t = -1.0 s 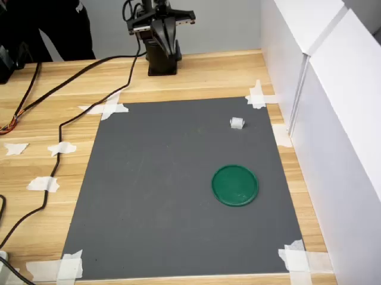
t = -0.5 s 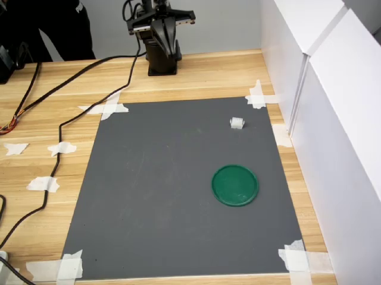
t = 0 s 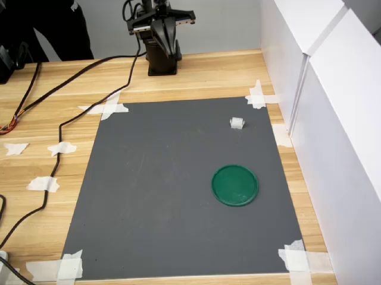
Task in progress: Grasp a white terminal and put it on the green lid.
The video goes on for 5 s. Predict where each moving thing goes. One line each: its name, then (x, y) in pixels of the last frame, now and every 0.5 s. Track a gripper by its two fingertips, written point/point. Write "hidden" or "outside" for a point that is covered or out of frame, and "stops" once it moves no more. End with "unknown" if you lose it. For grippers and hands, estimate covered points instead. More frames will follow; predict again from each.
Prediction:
gripper: (172, 58)/(172, 58) (170, 50)/(170, 50) (176, 45)/(176, 45) (196, 49)/(195, 50) (208, 61)/(196, 80) (218, 65)/(208, 85) (235, 71)/(229, 92) (238, 93)/(233, 115) (240, 100)/(237, 121) (241, 110)/(237, 131) (239, 116)/(235, 132)

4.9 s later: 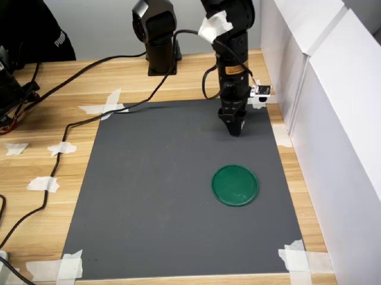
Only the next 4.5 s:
white terminal: (237, 123) (237, 123) (230, 102) (230, 136) (231, 150) (232, 164) (232, 175) stops
gripper: (239, 115)/(235, 133) (236, 122)/(236, 125) (228, 102)/(226, 105) (228, 132)/(225, 136) (235, 169)/(232, 173) (234, 171)/(232, 175) (236, 163)/(226, 183) (237, 116)/(219, 131) (192, 63)/(191, 64) (154, 24)/(154, 24)

